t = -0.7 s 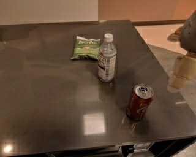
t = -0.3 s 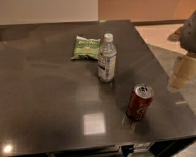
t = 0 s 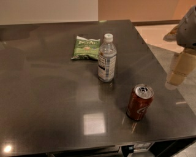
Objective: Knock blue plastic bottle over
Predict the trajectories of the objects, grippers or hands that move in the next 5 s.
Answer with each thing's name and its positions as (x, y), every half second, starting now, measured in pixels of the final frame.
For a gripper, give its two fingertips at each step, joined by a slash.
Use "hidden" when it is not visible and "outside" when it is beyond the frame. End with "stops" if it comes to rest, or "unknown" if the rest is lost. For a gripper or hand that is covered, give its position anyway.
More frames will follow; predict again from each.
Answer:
clear plastic tea bottle with blue label: (107, 59) (107, 59) (107, 59) (107, 59) (107, 59) (107, 59) (106, 59) (106, 57) (111, 53) (116, 52) (120, 58)
robot gripper: (170, 87)/(165, 38) (153, 75)/(148, 34) (135, 70)/(134, 33) (121, 70)/(122, 34) (110, 71)/(115, 38) (106, 71)/(112, 41) (103, 66)/(108, 46) (103, 60)/(107, 48) (108, 56)/(110, 44) (114, 57)/(113, 45) (119, 63)/(116, 50)

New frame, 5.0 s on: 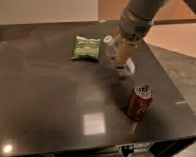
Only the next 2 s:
clear plastic tea bottle with blue label: (120, 58) (120, 63) (118, 68) (114, 72) (104, 77)
robot gripper: (119, 63)/(116, 50) (118, 68)/(115, 55) (117, 74)/(112, 60) (117, 81)/(107, 62) (122, 92)/(98, 57)

